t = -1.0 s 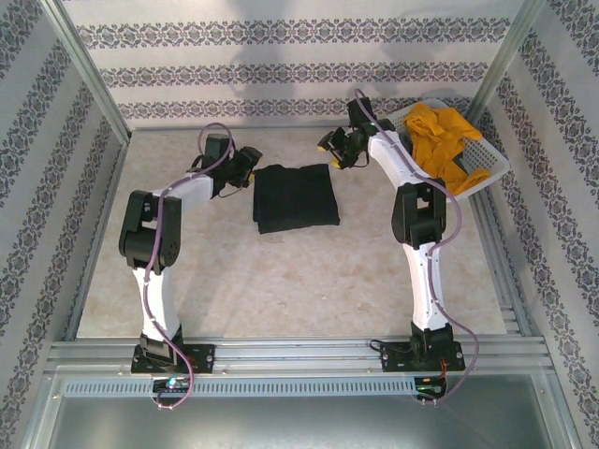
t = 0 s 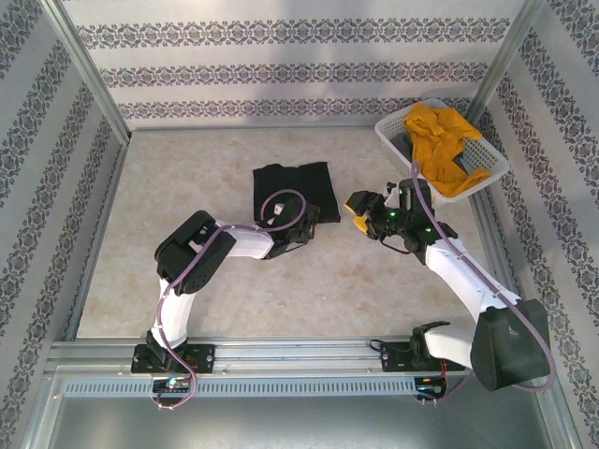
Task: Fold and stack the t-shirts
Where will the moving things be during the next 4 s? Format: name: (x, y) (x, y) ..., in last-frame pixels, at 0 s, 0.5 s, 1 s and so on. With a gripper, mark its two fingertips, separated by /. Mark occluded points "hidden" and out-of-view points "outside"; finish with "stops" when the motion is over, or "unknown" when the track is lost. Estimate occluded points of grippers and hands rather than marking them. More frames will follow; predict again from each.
folded black t-shirt: (295, 195) (236, 183) (177, 171) (157, 167) (162, 169) stops
robot's left gripper: (314, 223)/(316, 212) (255, 202)/(255, 201) (174, 178)/(174, 177) (170, 185)/(170, 184) (176, 194)/(179, 191) (156, 203)/(175, 179) (152, 238)/(183, 223) (165, 217)/(196, 212) (170, 206)/(202, 203)
robot's right gripper: (346, 203)/(354, 218) (347, 207)/(355, 220) (321, 195)/(329, 206) (308, 181)/(314, 191) (307, 181)/(314, 192) (337, 166)/(351, 186) (389, 202)/(421, 214) (395, 203)/(427, 207) (391, 204)/(423, 206)

